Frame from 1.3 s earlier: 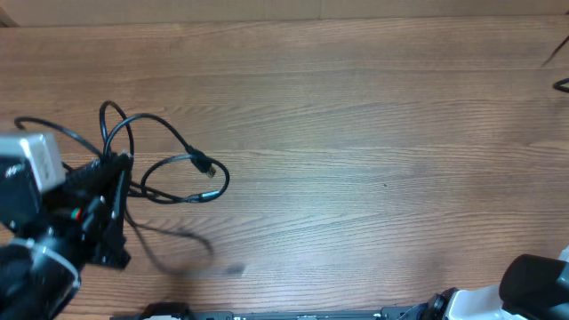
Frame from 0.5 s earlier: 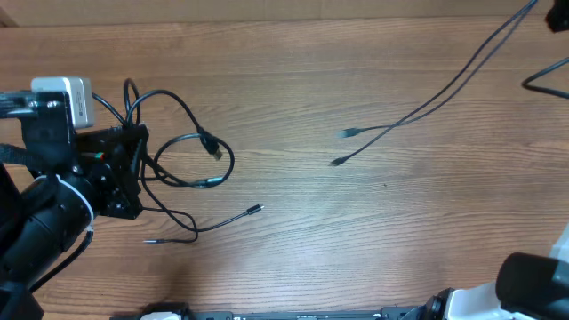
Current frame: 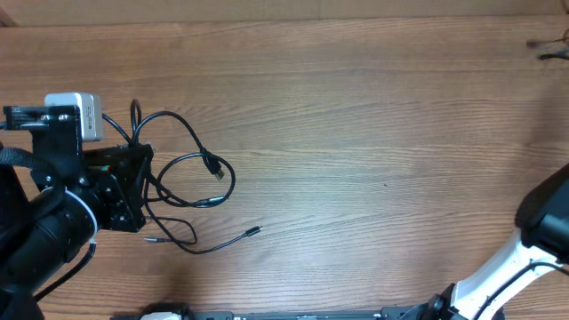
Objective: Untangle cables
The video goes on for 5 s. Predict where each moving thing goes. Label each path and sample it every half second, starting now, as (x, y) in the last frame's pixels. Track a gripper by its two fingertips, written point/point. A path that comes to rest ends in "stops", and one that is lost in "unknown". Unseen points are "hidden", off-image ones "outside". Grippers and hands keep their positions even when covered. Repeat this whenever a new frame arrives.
short thin black cable: (560, 44) (552, 56) (543, 67) (539, 67) (532, 59) (509, 67) (520, 52) (532, 89) (530, 91) (511, 78) (512, 75)
black cable with silver plug: (180, 189) (167, 188) (153, 187) (137, 184) (121, 175) (120, 173) (114, 166) (108, 160) stops
long cable with black USB plug: (167, 176) (157, 177) (146, 179) (133, 176) (120, 167) (119, 167) (116, 163) stops
robot's left gripper: (147, 149)/(148, 149) (142, 150)/(142, 150) (141, 153)/(142, 153) (97, 148)/(98, 148) (96, 129)/(96, 129) (95, 127)/(96, 126) (78, 117)/(79, 116) (75, 111)/(76, 111) (75, 111)/(76, 111) (76, 113)/(76, 113) (77, 117)/(78, 117)
robot's right gripper: outside outside outside (536, 60)/(536, 60) outside outside outside outside outside (534, 53)/(538, 54) (507, 55)/(541, 68)

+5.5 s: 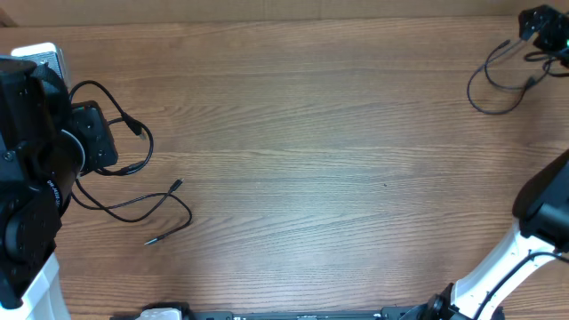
short thin black cable: (513, 73) (513, 73) (513, 73) (513, 73) (521, 71) (531, 68) (533, 68) (535, 69) (536, 69) (535, 67) (533, 62)
black cable with silver plug: (109, 167) (109, 167) (109, 167) (109, 167) (109, 165) (107, 161) stops
robot's left gripper: (80, 119)/(80, 119) (80, 118)/(81, 118) (80, 118)/(81, 118) (81, 118)/(82, 118) (81, 118)/(82, 118) (73, 109)/(74, 109) (70, 105)/(70, 105) (71, 107)/(71, 107) stops
robot's right gripper: (525, 12)/(559, 29) (478, 58)/(478, 58) (455, 110)/(455, 110) (468, 106)/(468, 106) (477, 98)/(477, 98) (538, 104)/(538, 104) (534, 100)/(534, 100) (528, 110)/(528, 110) (565, 126)/(565, 126) (565, 115)/(565, 115) (548, 97)/(548, 97)

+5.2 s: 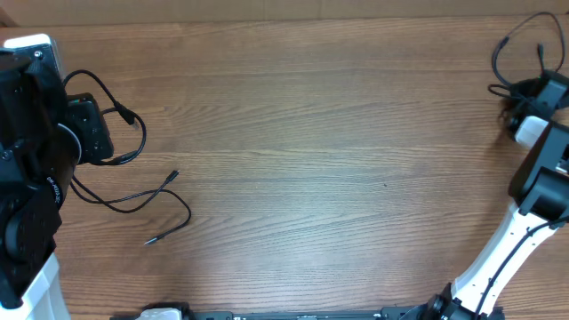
black cable with silver plug: (103, 159) (106, 159) (115, 151) (210, 136) (251, 146) (262, 153) (262, 153) (262, 153) (262, 153) (263, 153) (273, 128)
long cable with black USB plug: (111, 158) (113, 158) (118, 153) (233, 103) (296, 138) (316, 160) (316, 160) (316, 160) (316, 160) (316, 160) (312, 134)
robot's left gripper: (72, 110)/(72, 109) (76, 109)/(76, 109) (86, 100)/(86, 100) (223, 49)/(223, 49) (265, 73)/(310, 83) (157, 22)/(228, 26) (136, 48)/(207, 51) (130, 57)/(201, 61) (132, 58)/(202, 62) (141, 56)/(209, 61) (141, 56)/(209, 61)
robot's right gripper: (533, 88)/(533, 88) (528, 87)/(528, 87) (537, 10)/(537, 10) (489, 16)/(489, 16) (458, 22)/(513, 25) (368, 71)/(406, 71) (310, 115)/(333, 112) (309, 123)/(332, 119) (315, 123)/(342, 119) (314, 122)/(339, 118) (327, 124)/(327, 124)

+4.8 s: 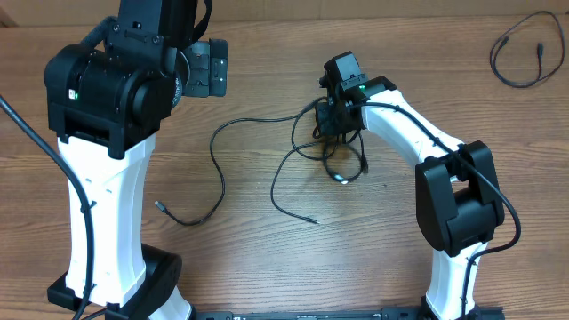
black cable with silver plug: (263, 154) (287, 88) (320, 60) (322, 87) (317, 83) (349, 54) (376, 35) (389, 52) (403, 70) (406, 87) (396, 104)
long cable with black USB plug: (316, 160) (306, 95) (317, 68) (335, 80) (337, 64) (357, 48) (377, 37) (396, 47) (415, 56) (423, 67) (413, 80)
robot's left gripper: (141, 56)/(209, 61) (141, 56)/(208, 61) (141, 56)/(208, 61) (141, 56)/(208, 61) (142, 56)/(209, 61) (143, 56)/(211, 62) (150, 55)/(216, 63) (268, 61)/(293, 120) (273, 50)/(297, 105) (313, 51)/(327, 103) (370, 96)/(366, 146)
robot's right gripper: (327, 124)/(327, 124) (319, 74)/(319, 74) (352, 9)/(352, 9) (318, 15)/(318, 15) (345, 25)/(345, 25) (324, 41)/(325, 41) outside outside outside outside outside

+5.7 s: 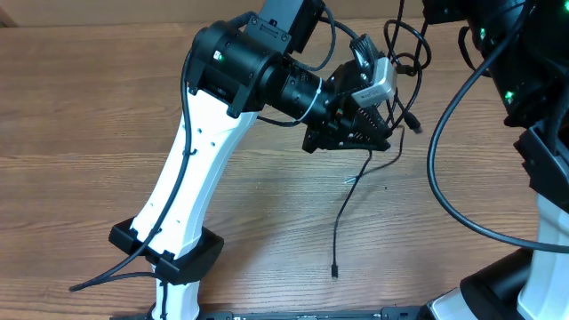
black cable with silver plug: (380, 129) (378, 119) (325, 97) (268, 92) (353, 150) (496, 125) (500, 84) (425, 86) (339, 100) (253, 113) (224, 115)
long cable with black USB plug: (400, 98) (397, 97) (347, 98) (271, 133) hidden (485, 129) (485, 154) (475, 168) (463, 179) (451, 189) (444, 185)
robot's left gripper: (389, 136)/(388, 144) (390, 143)/(390, 143) (258, 94)/(258, 94) (125, 109)/(126, 109) (95, 121)/(95, 121) (98, 110)/(98, 110) (143, 72)/(143, 72) (140, 78)/(140, 78) stops
robot's right gripper: outside outside outside outside outside outside outside outside outside (258, 29)/(258, 29) (245, 51)/(291, 32)

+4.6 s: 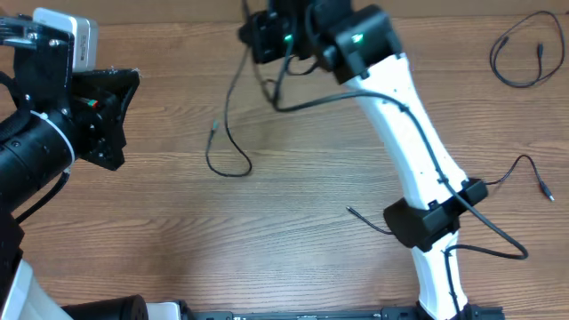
black cable with silver plug: (236, 116) (221, 115) (206, 114) stops
long cable with black USB plug: (449, 191) (442, 184) (436, 176) (436, 176) (436, 176) (424, 155) (405, 120) hidden (365, 167) (373, 168) (382, 169)
robot's right gripper: (242, 36)/(242, 36) (282, 43)/(330, 26) (422, 18)/(451, 38) (387, 85)/(409, 112) (395, 108)/(413, 133) (409, 120)/(409, 120) (383, 39)/(383, 39) outside outside outside (371, 77)/(395, 108)

